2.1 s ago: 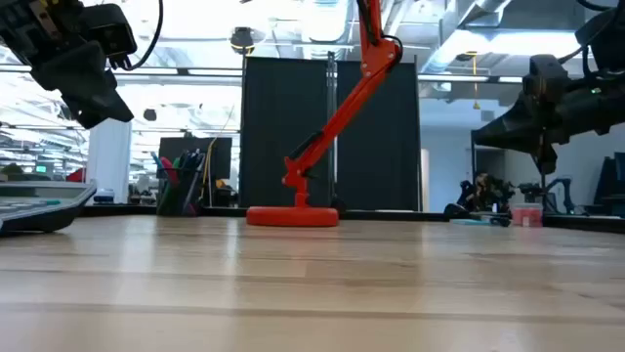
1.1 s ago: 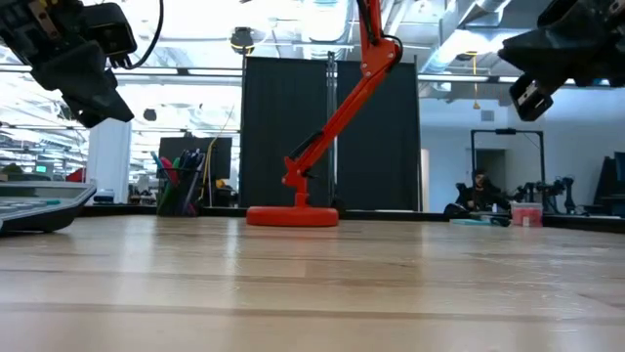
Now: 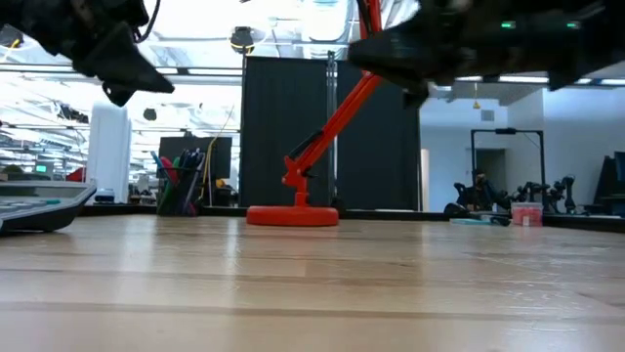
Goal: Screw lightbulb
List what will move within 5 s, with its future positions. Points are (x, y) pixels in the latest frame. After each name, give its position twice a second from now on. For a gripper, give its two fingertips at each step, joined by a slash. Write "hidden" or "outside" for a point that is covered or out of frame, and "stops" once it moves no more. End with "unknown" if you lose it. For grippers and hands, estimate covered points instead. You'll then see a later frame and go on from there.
white light bulb: hidden hidden hidden hidden hidden (227, 208) (268, 208) (309, 209) (333, 209) stops
robot's left gripper: (170, 87)/(170, 87) (93, 96)/(93, 96) outside outside (83, 237)/(83, 237) (139, 179)/(139, 179) (159, 223)/(159, 223) (196, 206)/(196, 206) (256, 180)/(256, 180) (255, 164)/(255, 164) (295, 132)/(286, 142)
robot's right gripper: (349, 55)/(348, 61) (342, 78)/(341, 85) (373, 79)/(373, 84) (379, 80)/(379, 85) (390, 74)/(389, 79) (416, 119)/(416, 121) (414, 112)/(414, 113) (433, 140)/(433, 140) (438, 147)/(439, 147) (443, 146)/(449, 147) (436, 145)/(445, 147)

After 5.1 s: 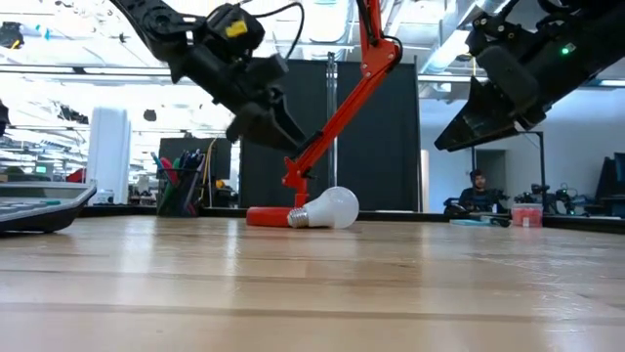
white light bulb: (328, 209) (328, 209) (328, 209) (327, 209) (329, 209) (335, 209) (321, 208) (308, 208) (306, 208) (321, 208) (336, 209)
red desk lamp: (330, 129) (330, 129) (330, 129) (328, 131) (318, 134) (304, 138) (296, 139) (289, 139) (284, 140) stops
robot's left gripper: (303, 136)/(296, 148) (321, 136)/(313, 145) (349, 120)/(344, 121) (342, 133)/(340, 134) (342, 138)/(343, 138) (327, 138)/(328, 137) (310, 136)/(311, 136) (308, 136)/(311, 135) (300, 128)/(313, 130) (241, 96)/(248, 96) (229, 99)/(234, 104)
robot's right gripper: (435, 145)/(445, 147) (432, 146)/(440, 150) (426, 137)/(430, 146) (427, 138)/(430, 147) (436, 151)/(438, 155) (420, 146)/(422, 152) (420, 158)/(421, 162) (420, 149)/(420, 155) (410, 147)/(414, 156) (370, 191)/(383, 202) (317, 216)/(341, 218)

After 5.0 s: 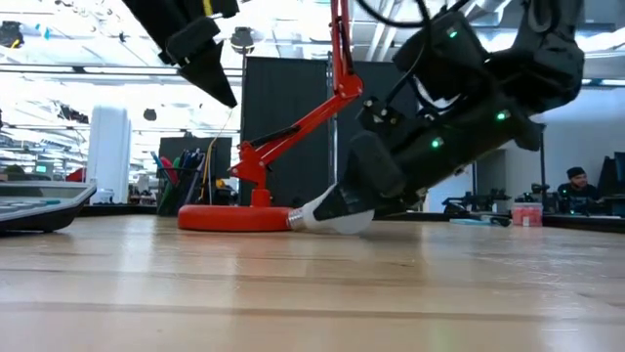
white light bulb: (336, 209) (336, 208) (335, 208) (332, 208) (325, 209) (320, 209) (318, 209) (317, 209) (317, 209) (317, 209) (336, 189)
robot's right gripper: (317, 216)/(341, 218) (324, 221)/(340, 221) (322, 221)/(343, 221) (334, 233)/(349, 229) (337, 199)/(350, 203) (325, 198)/(339, 203) (322, 196)/(334, 201) (324, 204)/(336, 206) (322, 205)/(332, 206) (323, 207)/(333, 209) (329, 208)/(337, 209)

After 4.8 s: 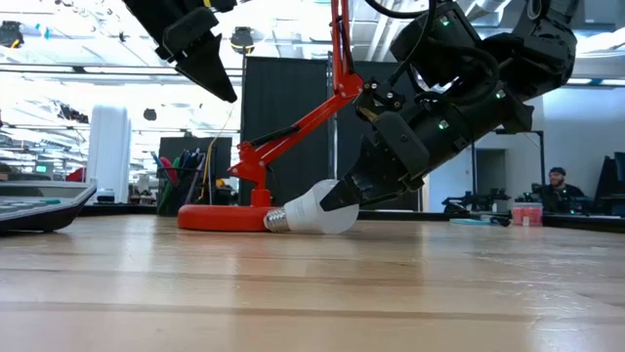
white light bulb: (317, 209) (363, 160) (416, 49) hidden hidden hidden hidden hidden hidden hidden hidden
robot's left gripper: (228, 96)/(233, 101) (226, 94)/(232, 102) (232, 59)/(239, 67) (226, 14)/(233, 22) (255, 7)/(258, 14) (277, 9)/(281, 17) outside outside outside stops
robot's right gripper: (324, 207)/(333, 209) (362, 174)/(370, 173) (421, 10)/(431, 18) outside outside outside outside outside outside outside outside

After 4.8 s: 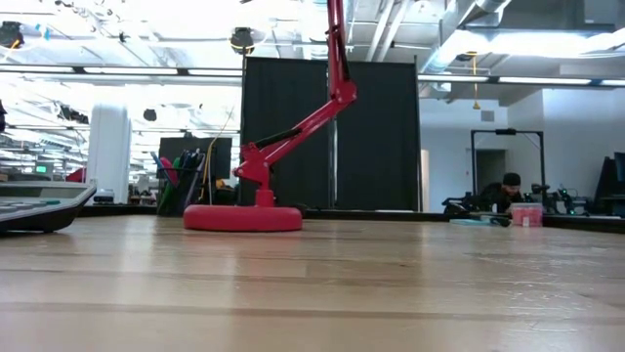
robot's left gripper: outside outside (291, 6)/(297, 10) (298, 16)/(303, 11) (334, 71)/(345, 69) (338, 71)/(347, 69) (352, 64)/(355, 62) (353, 63)/(356, 61) (357, 60)/(360, 59) (351, 65)/(354, 64) (351, 65)/(354, 63)

